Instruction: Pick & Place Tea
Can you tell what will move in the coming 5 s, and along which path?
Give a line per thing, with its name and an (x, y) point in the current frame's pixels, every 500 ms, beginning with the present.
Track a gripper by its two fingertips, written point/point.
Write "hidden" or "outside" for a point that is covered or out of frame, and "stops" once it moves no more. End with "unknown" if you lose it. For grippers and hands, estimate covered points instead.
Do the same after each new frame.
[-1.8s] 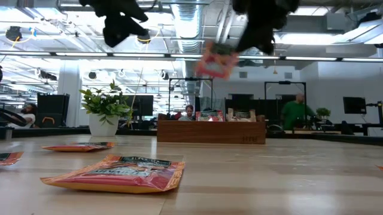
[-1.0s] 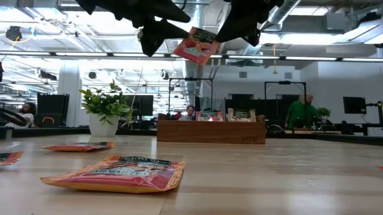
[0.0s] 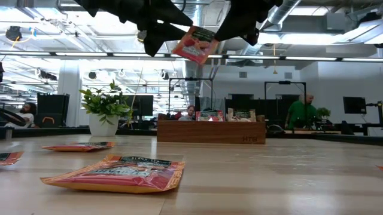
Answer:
orange and red tea packet: (196, 45) (193, 41) (191, 39) (191, 39) (190, 40) (191, 45) (188, 63) (185, 81) (184, 97) (182, 106) (182, 113)
robot's left gripper: (191, 36)/(192, 25) (193, 30)/(195, 18) (193, 27)/(194, 18) (194, 23)/(194, 23) (193, 28)/(193, 28) (193, 31)/(193, 31) (185, 56)/(185, 56) (176, 71)/(176, 71) (182, 91)/(182, 91) (178, 96)/(178, 96) (180, 100)/(180, 100)
robot's right gripper: (216, 40)/(216, 40) (213, 37)/(213, 37) (211, 35)/(211, 35) (211, 34)/(211, 34) (209, 34)/(209, 34) (218, 41)/(218, 45) (249, 58)/(249, 61) (264, 24)/(264, 29) (273, 20)/(273, 27) (274, 25)/(275, 32) (273, 21)/(273, 29)

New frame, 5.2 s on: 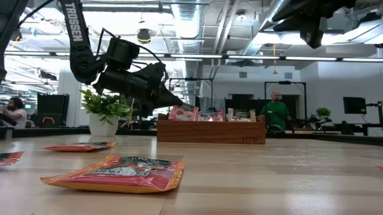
orange and red tea packet: (183, 116) (182, 119) (182, 122) stops
robot's left gripper: (181, 102)/(181, 102) (181, 103)/(181, 103) (180, 103)/(181, 103) (179, 107)/(181, 104) (172, 85)/(172, 81) (108, 101)/(108, 97) (95, 121)/(95, 118) (98, 128)/(97, 126) (94, 130)/(93, 128) (97, 129)/(96, 128) (99, 128)/(99, 127)
robot's right gripper: (273, 21)/(273, 29) (273, 21)/(273, 29) (273, 21)/(273, 29) (273, 21)/(273, 29) (275, 19)/(275, 27) (275, 19)/(275, 27) (275, 19)/(274, 26) (277, 29)/(276, 35) (295, 39)/(293, 46) (295, 54)/(293, 60) (294, 55)/(292, 61)

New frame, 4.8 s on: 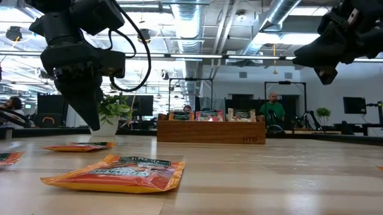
orange and red tea packet: (80, 147) (80, 147) (80, 147) (80, 147) (80, 147) (81, 147) (95, 142) (122, 122) (157, 94) (176, 89) (183, 102)
robot's left gripper: (99, 128)/(99, 127) (97, 141)/(96, 140) (96, 139)/(95, 138) (98, 134)/(97, 132) (99, 134)/(96, 132) (94, 149)/(91, 150) (94, 146)/(94, 146) (116, 113)/(116, 113) (163, 67)/(163, 67) (177, 75)/(177, 75) (181, 89)/(181, 89)

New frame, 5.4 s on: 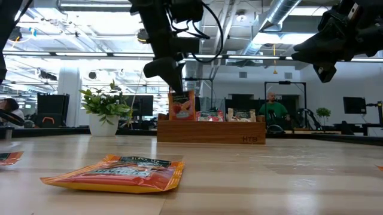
orange and red tea packet: (182, 106) (183, 115) (181, 111) (181, 113) (181, 113) (180, 121) (180, 125) stops
robot's left gripper: (181, 93)/(181, 93) (180, 103)/(180, 103) (179, 99)/(179, 99) (178, 101)/(178, 101) (178, 102)/(178, 102) (179, 101)/(178, 102) (172, 76)/(172, 76) (93, 62)/(89, 59) (33, 87)/(23, 83) (47, 99)/(38, 95) (29, 105)/(17, 101)

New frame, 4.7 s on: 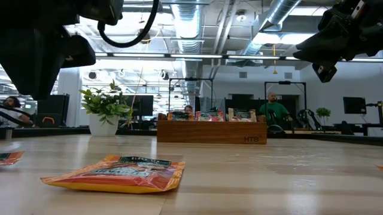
orange and red tea packet: (7, 159) (7, 159) (7, 159) (6, 160) (8, 161) (10, 156) (32, 118) (109, 82) (169, 72) (185, 81) (183, 99)
robot's left gripper: (47, 96)/(38, 91) (23, 115)/(5, 109) (13, 124)/outside (16, 143)/outside outside outside (34, 110)/(34, 110) (122, 56)/(122, 56) (177, 63)/(177, 63) (183, 71)/(183, 71) (183, 86)/(183, 86)

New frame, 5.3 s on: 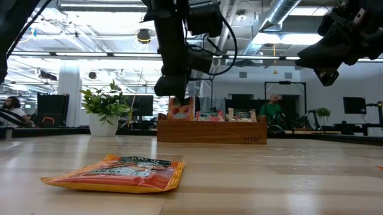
orange and red tea packet: (181, 111) (181, 112) (181, 113) (181, 113) (181, 114) (180, 124) stops
robot's left gripper: (182, 99)/(182, 99) (183, 102)/(183, 102) (183, 102)/(183, 102) (182, 102)/(182, 102) (182, 103)/(182, 103) (181, 100)/(181, 104) (180, 68)/(181, 65) (161, 81)/(157, 74) (161, 100)/(156, 91) (161, 123)/(158, 117) (153, 151)/(150, 149)

